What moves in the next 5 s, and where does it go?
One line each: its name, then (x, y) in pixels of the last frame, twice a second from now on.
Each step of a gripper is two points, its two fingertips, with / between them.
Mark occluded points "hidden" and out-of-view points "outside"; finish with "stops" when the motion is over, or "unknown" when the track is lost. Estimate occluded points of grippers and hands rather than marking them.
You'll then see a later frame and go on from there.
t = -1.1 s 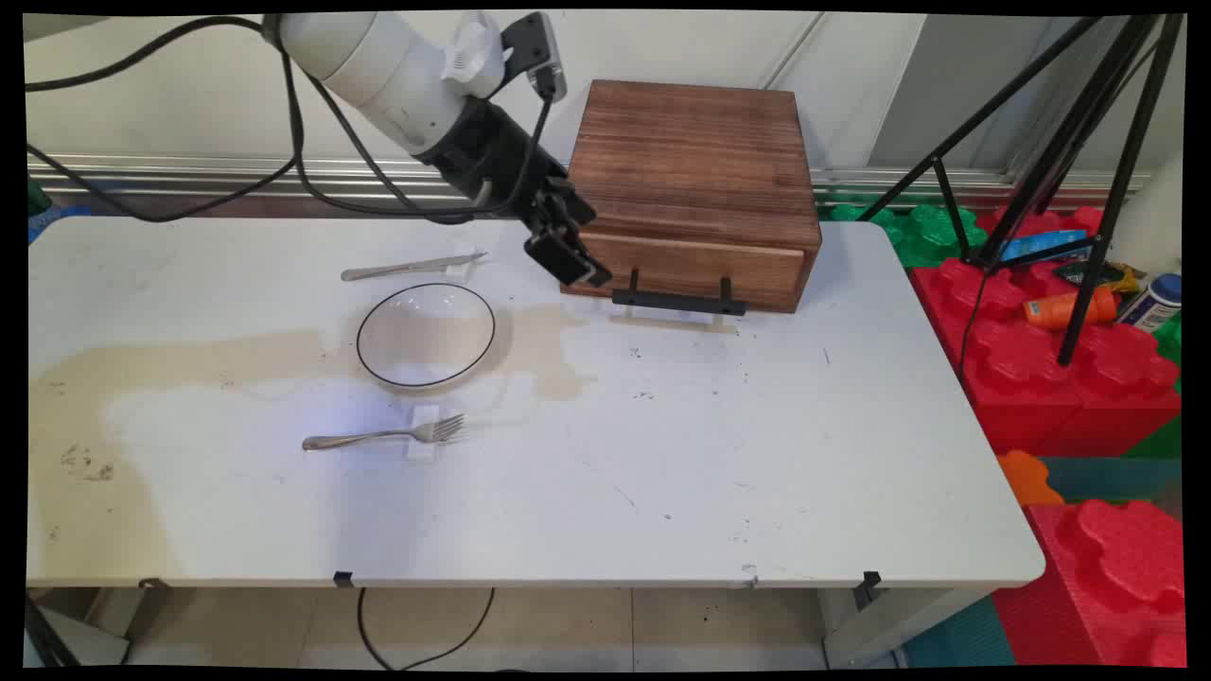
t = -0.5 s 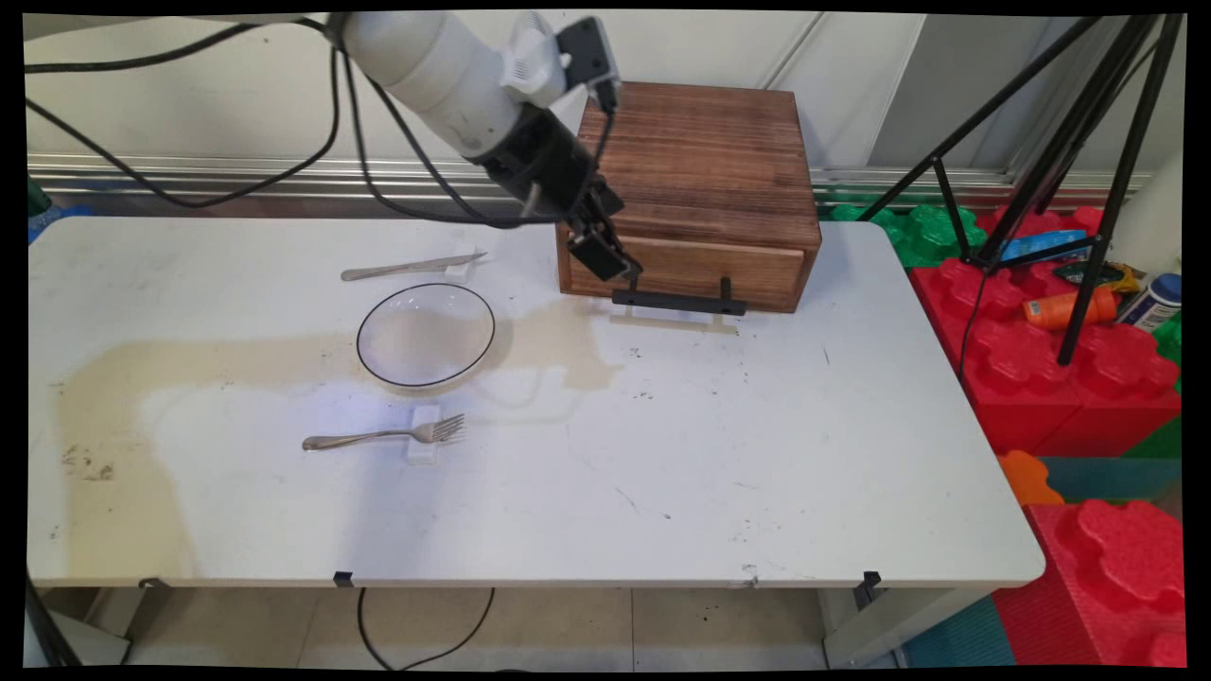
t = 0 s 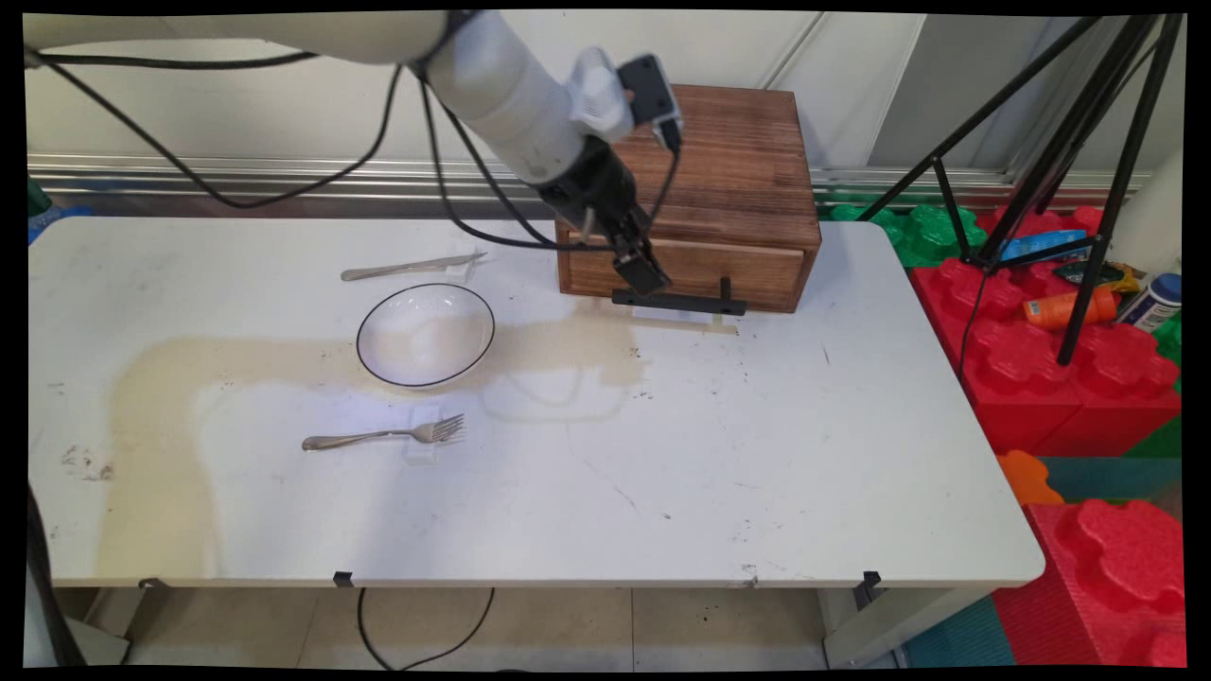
wooden drawer with black handle: (685, 216) (685, 216) (685, 217) (685, 218) (685, 225) (684, 245) (683, 264) (683, 282) (683, 302) (683, 319) (683, 333)
black robot gripper: (660, 286)/(641, 221) (678, 314)/(661, 250) (687, 334)/(670, 268) (694, 353)/(679, 286) (698, 375)/(684, 306) (690, 407)/(679, 335) (683, 438)/(674, 363) (678, 466)/(669, 388) (668, 498)/(662, 417) (661, 525)/(655, 442) (655, 547)/(650, 462)

